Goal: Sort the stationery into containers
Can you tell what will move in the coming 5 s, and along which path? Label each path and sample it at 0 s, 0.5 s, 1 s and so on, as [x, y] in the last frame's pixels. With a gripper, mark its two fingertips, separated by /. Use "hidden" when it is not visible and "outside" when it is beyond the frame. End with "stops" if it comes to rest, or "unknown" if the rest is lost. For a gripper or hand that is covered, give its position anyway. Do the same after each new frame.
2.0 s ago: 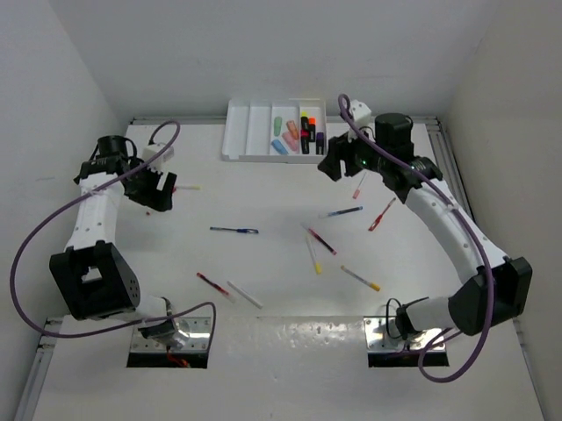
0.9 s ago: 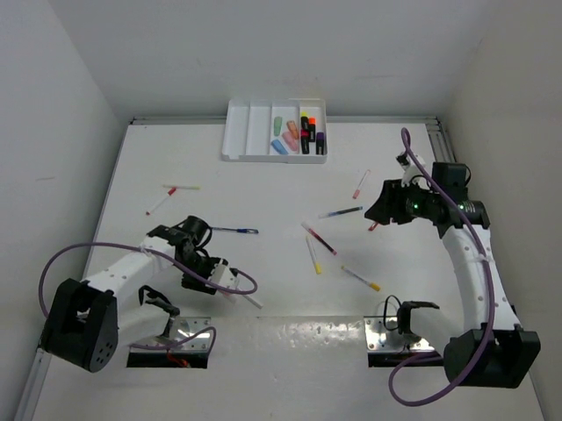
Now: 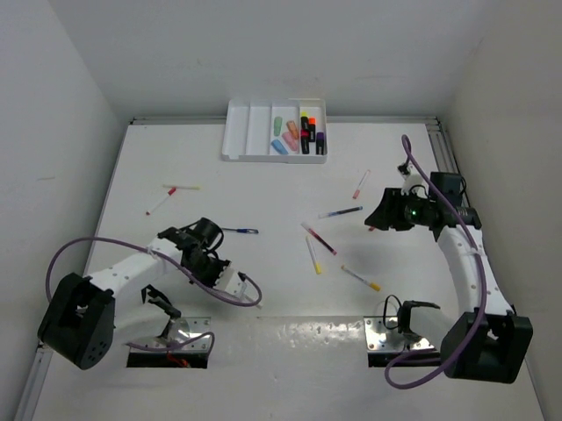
dark red gel pen: hidden [261, 153] [241, 133] [231, 131] [231, 136] stops
blue ballpoint pen: [234, 230] [234, 230] [234, 230] [234, 230] [234, 230] [234, 230] [234, 229] [235, 223] [244, 165] [241, 122] [240, 135]
left gripper: [213, 287]/[207, 286] [250, 167]/[245, 168] [240, 141]/[236, 142] [238, 135]/[226, 135] [234, 181]/[217, 183] [233, 220]/[217, 225] [234, 228]/[222, 232] [233, 224]/[228, 227] [242, 167]/[238, 169] [244, 126]/[237, 127] [239, 143]/[227, 145]
right gripper: [364, 223]/[384, 231] [366, 217]/[385, 226] [367, 219]/[387, 227] [368, 220]/[387, 227] [367, 224]/[387, 232] [366, 231]/[386, 240] [365, 235]/[385, 243] [364, 235]/[385, 243] [362, 235]/[383, 242] [360, 235]/[380, 242] [353, 234]/[372, 241]

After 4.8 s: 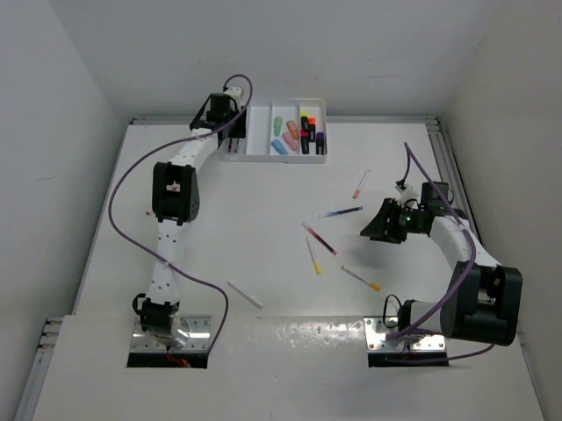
pink gel pen: [319, 239] [319, 239] [319, 239] [319, 239] [319, 239] [309, 199] [291, 180] [279, 177] [275, 176] [275, 176] [255, 128]
left gripper: [245, 137]/[232, 137] [232, 150]/[220, 154] [220, 163]/[209, 172] [209, 175]/[199, 187] [210, 179]/[198, 191] [230, 179]/[213, 193] [253, 179]/[233, 193] [267, 181]/[247, 192] [276, 183]/[259, 191] [279, 181]/[274, 185] [259, 129]/[256, 134]
right gripper: [360, 234]/[379, 241] [345, 233]/[362, 241] [329, 232]/[346, 242] [317, 233]/[331, 243] [323, 243]/[330, 247] [314, 208]/[319, 212] [295, 192]/[298, 196] [283, 191]/[286, 195] [279, 191]/[281, 195] [278, 191]/[280, 195] [296, 193]/[306, 195]

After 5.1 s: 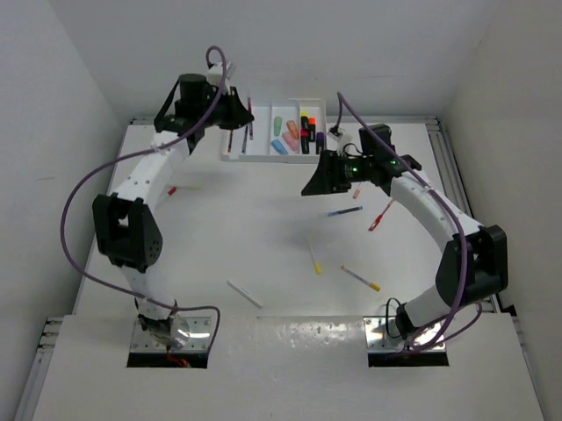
pink gel pen: [250, 116] [232, 137] stops
red ballpoint pen: [382, 214] [382, 214] [382, 214] [382, 214] [382, 214] [382, 214] [382, 214] [380, 219] [375, 234] [358, 224] [319, 173]
left gripper: [254, 117]/[251, 121] [234, 138]/[230, 139] [242, 142]/[225, 140] [235, 130]/[223, 136] [233, 134]/[222, 143] [237, 153]/[222, 160] [241, 172]/[221, 176] [242, 175]/[222, 178] [243, 179]/[223, 182] [249, 184]/[228, 190] [266, 179]/[243, 189]
right gripper: [301, 193]/[313, 195] [333, 202]/[352, 204] [353, 206]/[373, 208] [352, 211]/[371, 212] [357, 213]/[375, 215] [367, 210]/[384, 216] [378, 207]/[393, 217] [375, 215]/[388, 223] [374, 233]/[382, 237] [358, 225]/[362, 227] [317, 176]/[320, 180]

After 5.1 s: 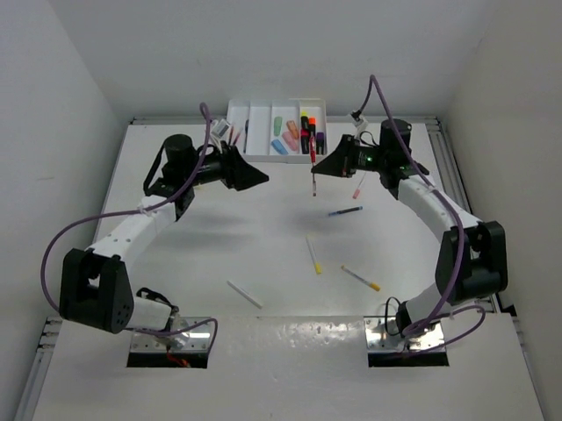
red ballpoint pen: [313, 165] [313, 152] [312, 151] [312, 149] [281, 137] [235, 110] [236, 126] [235, 135] stops
left gripper: [269, 178]/[245, 189] [288, 182]/[264, 189] [308, 179]/[284, 185] [310, 177]/[303, 181] [281, 158]/[278, 162] [235, 131]/[231, 134] [237, 142]/[228, 142] [243, 146]/[226, 148] [246, 149]/[228, 155] [248, 152]/[230, 161] [247, 157]/[229, 165]
right gripper: [311, 169]/[313, 173] [309, 155]/[312, 158] [308, 154]/[311, 158] [308, 154]/[311, 158] [315, 163]/[325, 171] [334, 187]/[352, 194] [341, 208]/[359, 214] [341, 210]/[357, 218] [340, 205]/[355, 217] [340, 204]/[352, 216] [344, 212]/[350, 218]

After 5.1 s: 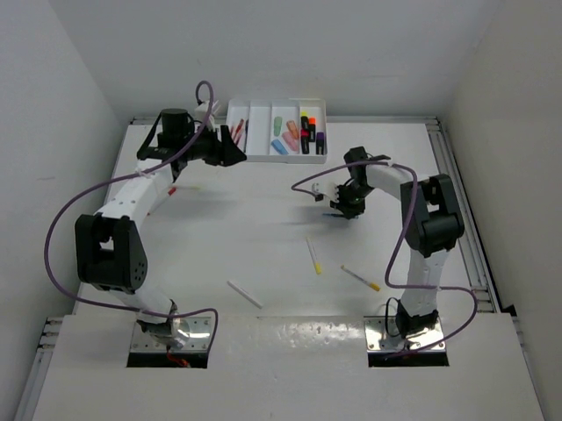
blue gel pen with clear cap: [337, 215] [320, 192] [308, 150] [307, 143] [307, 146] [308, 149] [293, 137] [249, 113] [241, 138] stops
left gripper: [247, 158]/[228, 166] [245, 176]/[224, 189] [270, 181]/[247, 193] [291, 180]/[267, 190] [306, 171]/[283, 181] [313, 173]/[297, 180] [296, 158]/[294, 162] [250, 126]/[247, 129] [239, 148]/[232, 149] [238, 139]/[224, 140] [232, 132]/[217, 141]
right gripper: [345, 214]/[350, 218] [328, 200]/[332, 203] [308, 164]/[310, 168] [306, 157]/[308, 162] [306, 160]/[309, 164] [307, 162]/[310, 167] [314, 163]/[321, 169] [335, 173]/[352, 179] [343, 202]/[362, 204] [347, 218]/[364, 225] [342, 237]/[358, 263]

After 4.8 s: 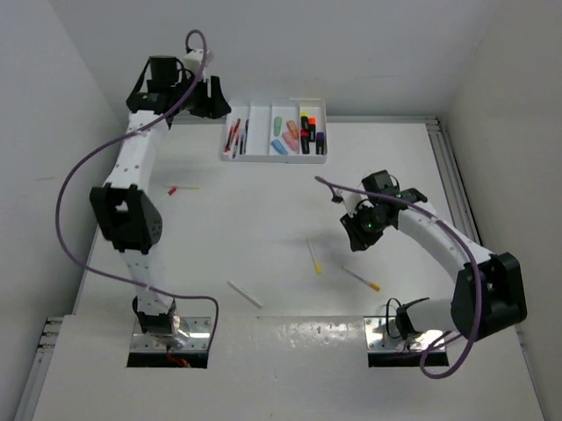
white marker with orange cap: [361, 278] [361, 278] [359, 277] [328, 253] [311, 244] [308, 245] [309, 244] [278, 182] [254, 135] hidden [260, 139]
left gripper: [231, 110]/[218, 118] [234, 165]/[217, 177] [245, 183]/[223, 197] [263, 211]/[261, 227] [281, 220]/[285, 234] [289, 222]/[291, 233] [292, 229]/[292, 234] [269, 177]/[265, 181] [254, 140]/[249, 143] [259, 136]/[254, 138] [263, 136]/[246, 137]
right gripper: [342, 221]/[354, 251] [342, 262]/[364, 283] [360, 279]/[367, 284] [331, 256]/[336, 260] [314, 249]/[319, 253] [311, 250]/[316, 254] [308, 239]/[315, 254] [337, 213]/[354, 225] [348, 214]/[368, 220] [347, 219]/[368, 220] [350, 203]/[373, 206]

